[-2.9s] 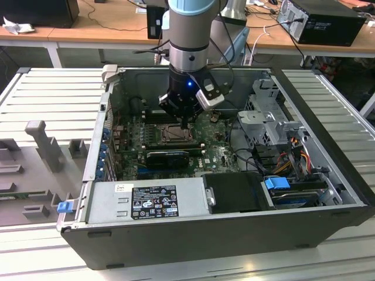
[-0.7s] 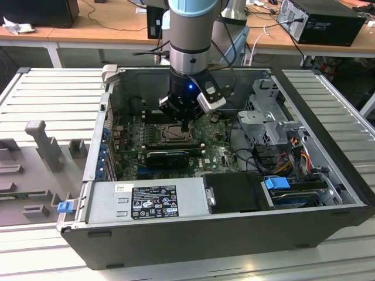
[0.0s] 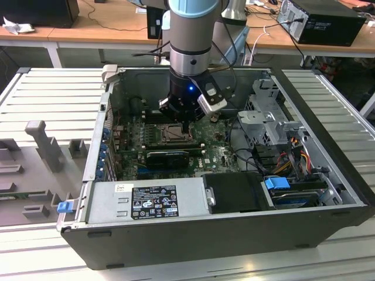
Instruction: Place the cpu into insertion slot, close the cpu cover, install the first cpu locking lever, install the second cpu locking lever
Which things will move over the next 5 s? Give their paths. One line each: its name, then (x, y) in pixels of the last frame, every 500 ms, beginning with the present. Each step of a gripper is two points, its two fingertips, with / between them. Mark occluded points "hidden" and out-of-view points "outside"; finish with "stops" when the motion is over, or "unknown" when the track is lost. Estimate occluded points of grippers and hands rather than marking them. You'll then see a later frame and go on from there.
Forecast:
gripper: (185, 133)/(185, 133) (185, 136)/(185, 136) (185, 133)/(184, 133) (185, 136)/(184, 136) (180, 135)/(180, 135) (176, 137)/(176, 137) (172, 139)/(172, 139) (172, 139)/(172, 139) (172, 139)/(171, 139) stops

